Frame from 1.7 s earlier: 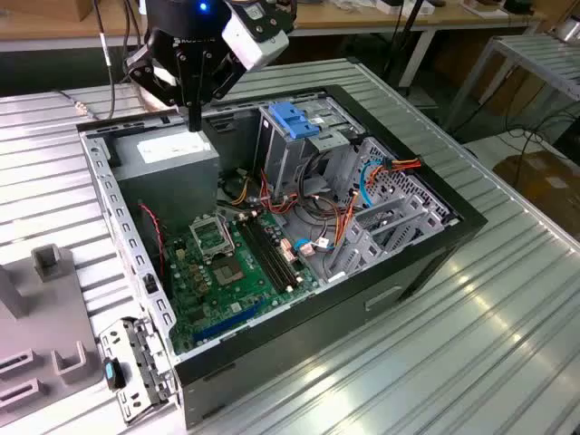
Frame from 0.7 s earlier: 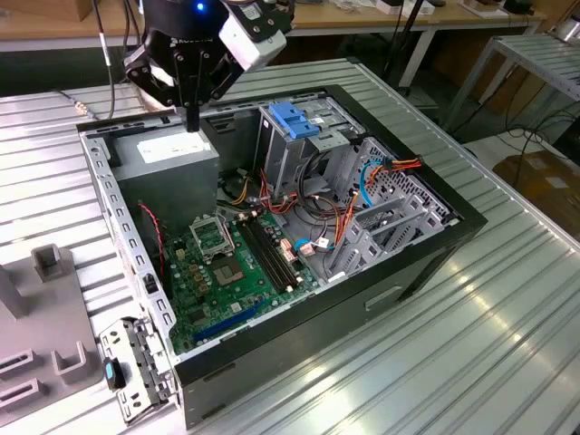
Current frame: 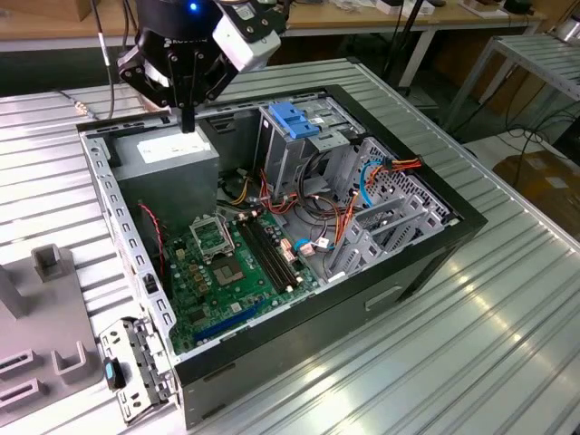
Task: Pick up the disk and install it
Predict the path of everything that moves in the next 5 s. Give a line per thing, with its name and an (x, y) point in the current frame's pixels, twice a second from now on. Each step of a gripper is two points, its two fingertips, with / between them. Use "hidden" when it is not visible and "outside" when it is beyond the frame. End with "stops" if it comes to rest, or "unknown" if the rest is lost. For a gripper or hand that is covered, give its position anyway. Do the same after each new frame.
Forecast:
gripper: (188, 132)/(187, 132) (182, 133)/(182, 133) (176, 133)/(176, 134) (169, 134)/(169, 135) (162, 136)/(161, 136) (155, 137)/(154, 137) (147, 138)/(147, 138) (142, 139)/(142, 139) (137, 140)/(137, 140) (132, 141)/(132, 141) (129, 142)/(128, 142)

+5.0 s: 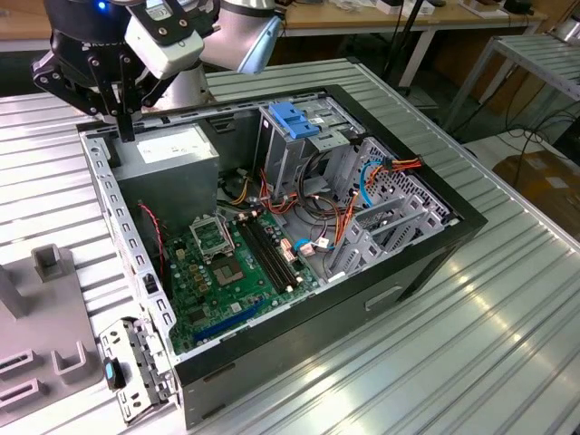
gripper: (129, 142)/(128, 142) (125, 142)/(124, 142) (121, 143)/(120, 143) (115, 144)/(115, 144) (112, 145)/(111, 145) (108, 146)/(107, 146) (104, 146)/(103, 146) (101, 147)/(100, 147) (96, 148)/(96, 148) (93, 149)/(92, 149) (88, 150)/(88, 150)

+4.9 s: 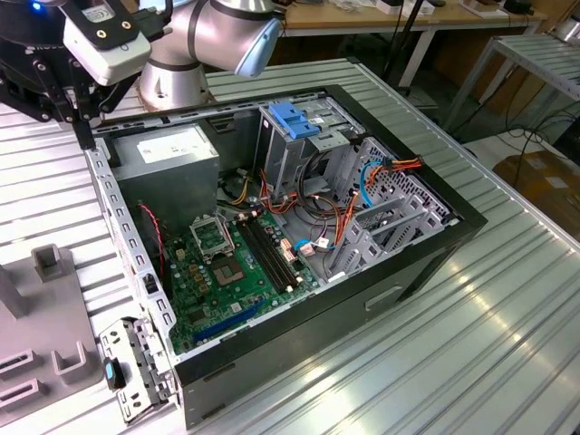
gripper: (90, 149)/(89, 150) (83, 151)/(83, 151) (78, 152)/(77, 152) (74, 153)/(73, 153) (70, 154)/(69, 154) (66, 154)/(65, 154) (62, 155)/(62, 155) (57, 156)/(57, 156) (53, 157)/(52, 157) (48, 158)/(48, 158) (41, 160)/(40, 160)

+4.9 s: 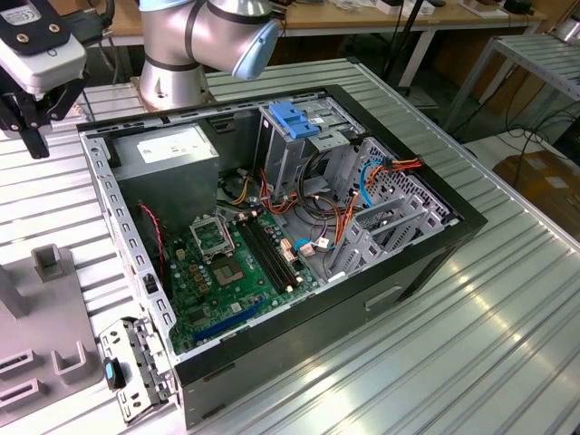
gripper: (43, 159)/(42, 159) (32, 161)/(31, 161) (19, 164)/(18, 164) (13, 165)/(13, 165) (9, 166)/(8, 166) (4, 167)/(4, 167) outside outside outside outside outside

